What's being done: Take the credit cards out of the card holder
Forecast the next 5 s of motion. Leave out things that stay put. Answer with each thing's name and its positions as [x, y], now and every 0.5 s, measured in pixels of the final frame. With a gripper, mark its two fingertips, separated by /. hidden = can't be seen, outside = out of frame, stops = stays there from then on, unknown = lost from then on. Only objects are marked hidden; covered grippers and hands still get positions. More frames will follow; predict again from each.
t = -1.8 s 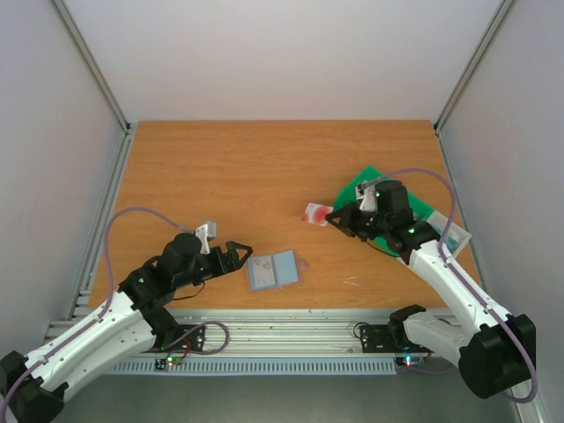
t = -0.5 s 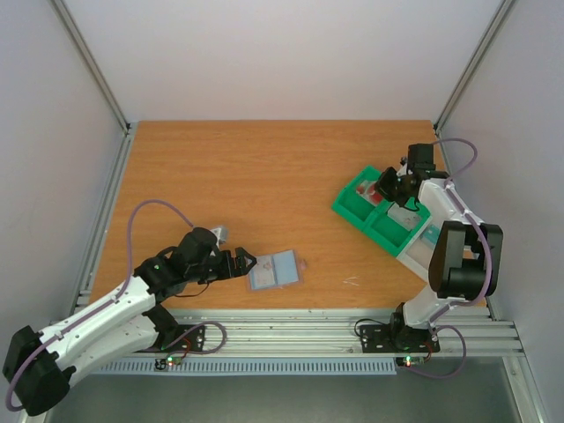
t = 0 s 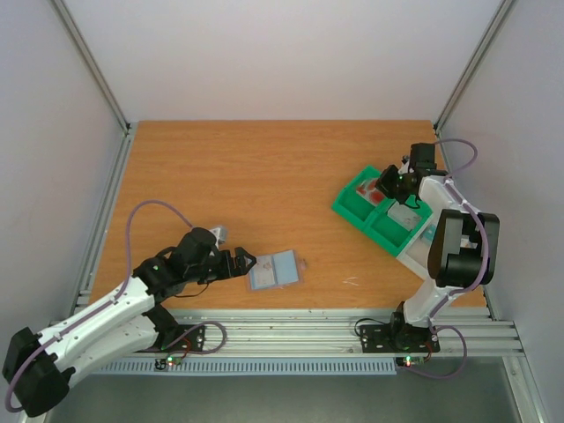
robot's left gripper: [230, 266]/[255, 261] [230, 267]/[255, 261] [231, 269]/[256, 263] [235, 273]/[257, 267] [243, 279]/[259, 273] [251, 272]/[261, 264] [248, 269]/[257, 260] [246, 268]/[254, 259] [249, 271]/[259, 262] [251, 266]/[260, 258] [253, 266]/[254, 265]
robot's right gripper: [376, 185]/[376, 185] [376, 186]/[376, 186] [380, 184]/[384, 186] [381, 180]/[387, 183] [356, 194]/[362, 196] [317, 239]/[323, 238] [284, 262]/[289, 260] [270, 270]/[275, 269] stops

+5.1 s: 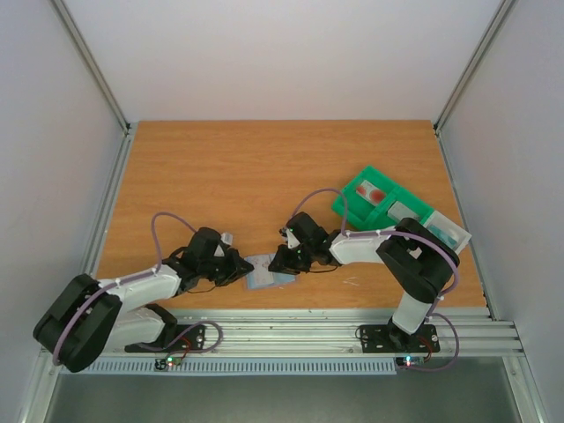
white patterned card: [262, 271] [263, 270] [267, 268] [272, 266] [273, 261] [270, 253] [265, 247] [266, 251] [270, 265] [273, 278] [276, 281]
robot's left gripper: [253, 268]/[254, 267] [253, 269]/[254, 269] [253, 269]/[255, 268] [252, 268]/[254, 267] [248, 262]/[259, 254] [250, 255]/[258, 244] [257, 242]/[257, 241] [258, 242]/[258, 242] [265, 255]/[265, 255] [271, 270]/[271, 270] [274, 272]/[274, 272]
robot's right gripper: [269, 271]/[271, 270] [269, 271]/[271, 270] [275, 269]/[275, 269] [281, 265]/[281, 265] [281, 261]/[281, 261] [276, 252]/[276, 252] [272, 247]/[272, 247] [274, 254]/[276, 253] [289, 254]/[293, 248] [289, 266]/[292, 259] [286, 274]/[288, 267]

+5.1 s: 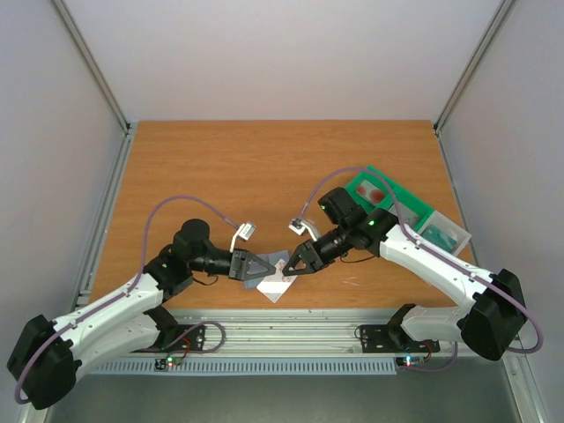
white patterned card: [277, 281] [277, 281] [279, 278] [290, 256] [329, 229] [364, 213] [390, 213] [402, 214] stops
robot's left gripper: [274, 270]/[274, 270] [275, 271]/[275, 271] [274, 271]/[275, 272] [259, 261]/[271, 263] [244, 264]/[265, 265] [230, 268]/[256, 266] [233, 271]/[260, 267] [236, 266]/[262, 260] stops
robot's right gripper: [286, 276]/[288, 270] [284, 275]/[285, 272] [284, 271]/[284, 271] [295, 249]/[295, 249] [333, 224]/[333, 224] [368, 208]/[368, 208] [405, 198]/[405, 198] [408, 196]/[408, 196] [405, 198]/[406, 199] [408, 197]/[412, 199] [414, 196]/[417, 197]

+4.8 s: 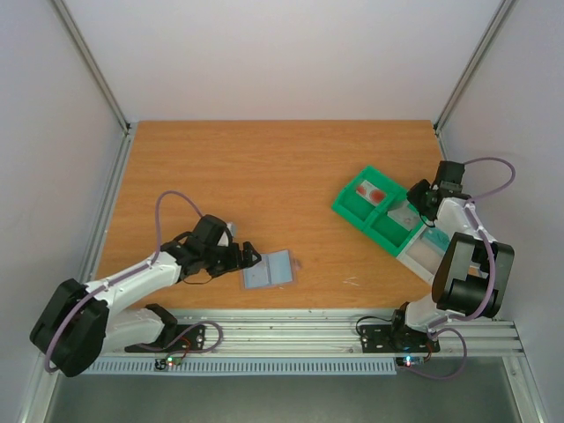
robot's left gripper: [236, 265]/[261, 259] [236, 265]/[261, 258] [239, 266]/[263, 259] [238, 265]/[262, 257] [239, 271]/[257, 264] [245, 271]/[257, 265] [244, 274]/[254, 269] [238, 274]/[249, 269] [239, 273]/[249, 268] [243, 273]/[253, 267] [245, 268]/[255, 263]
robot's right gripper: [412, 196]/[416, 199] [413, 191]/[413, 191] [406, 201]/[406, 201] [407, 202]/[407, 202] [375, 190]/[378, 191] [316, 222]/[320, 221] [278, 253]/[282, 251] [264, 266]/[269, 264] [264, 270]/[266, 269] stops

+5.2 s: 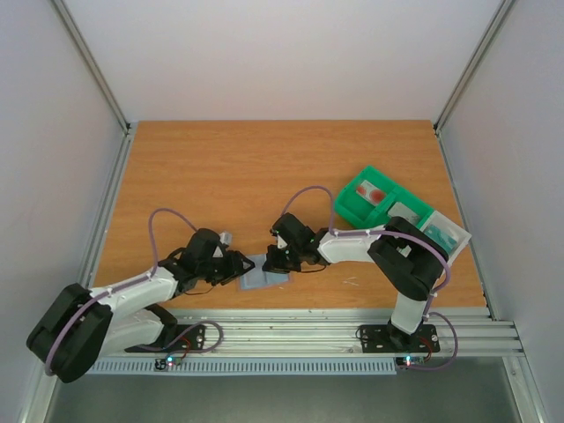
robot's left gripper: [245, 270]/[255, 265] [250, 268]/[259, 263] [251, 269]/[259, 263] [249, 269]/[258, 263] [243, 275]/[252, 269] [247, 274]/[253, 270] [251, 272]/[251, 272] [257, 265]/[257, 265] [264, 266]/[268, 264] [263, 266]/[268, 264] [241, 267]/[246, 264]
robot's right gripper: [263, 270]/[263, 270] [263, 270]/[263, 270] [262, 271]/[262, 271] [262, 271]/[262, 271] [262, 271]/[262, 271] [262, 271]/[262, 271] [262, 271]/[262, 271] [265, 269]/[269, 268] [285, 260]/[290, 259] [286, 260]/[291, 258] [268, 263]/[272, 261]

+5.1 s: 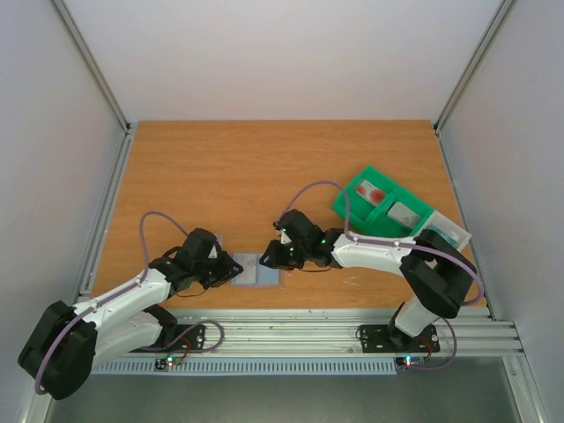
white patterned card: [246, 269] [247, 269] [248, 268] [248, 268] [249, 268] [252, 267] [254, 267] [258, 267] [262, 267] [265, 266] [262, 259]
robot's left gripper: [238, 272]/[243, 269] [236, 279]/[240, 277] [239, 280]/[242, 278] [240, 278]/[240, 277] [240, 277]/[240, 277] [240, 277]/[241, 277] [241, 275]/[242, 275] [244, 273]/[244, 272] [242, 273]/[244, 272] [236, 275]/[246, 268] [242, 262]/[253, 253]
robot's right gripper: [260, 264]/[265, 263] [252, 270]/[257, 268] [254, 270]/[257, 268] [256, 269]/[257, 269] [256, 268]/[256, 268] [260, 266]/[260, 266] [262, 266]/[262, 266] [266, 266]/[266, 266] [269, 265]/[269, 265] [271, 265]/[271, 265] [269, 257]/[269, 257]

